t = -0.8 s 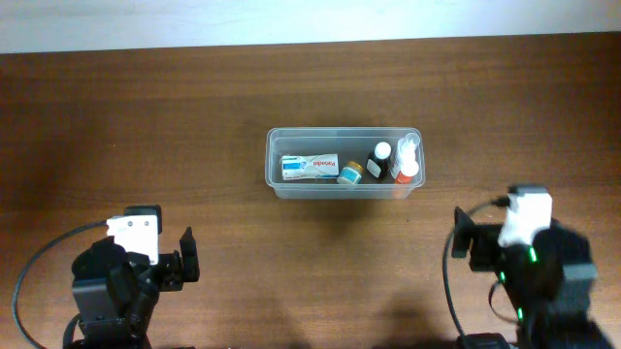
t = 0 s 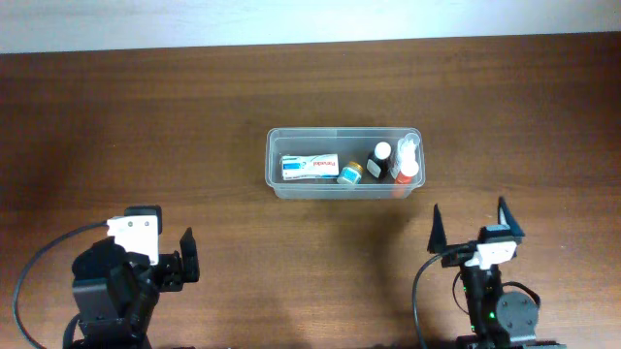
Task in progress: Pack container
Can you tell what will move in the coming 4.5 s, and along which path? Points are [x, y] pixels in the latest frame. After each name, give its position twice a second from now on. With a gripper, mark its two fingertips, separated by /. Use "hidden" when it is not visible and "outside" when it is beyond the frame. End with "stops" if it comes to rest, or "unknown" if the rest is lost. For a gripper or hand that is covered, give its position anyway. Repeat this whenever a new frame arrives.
robot's left gripper: [130, 234]/[189, 232] [129, 234]/[189, 232] [130, 234]/[189, 232] [130, 238]/[190, 236] [152, 238]/[208, 239] [157, 218]/[211, 221] stops

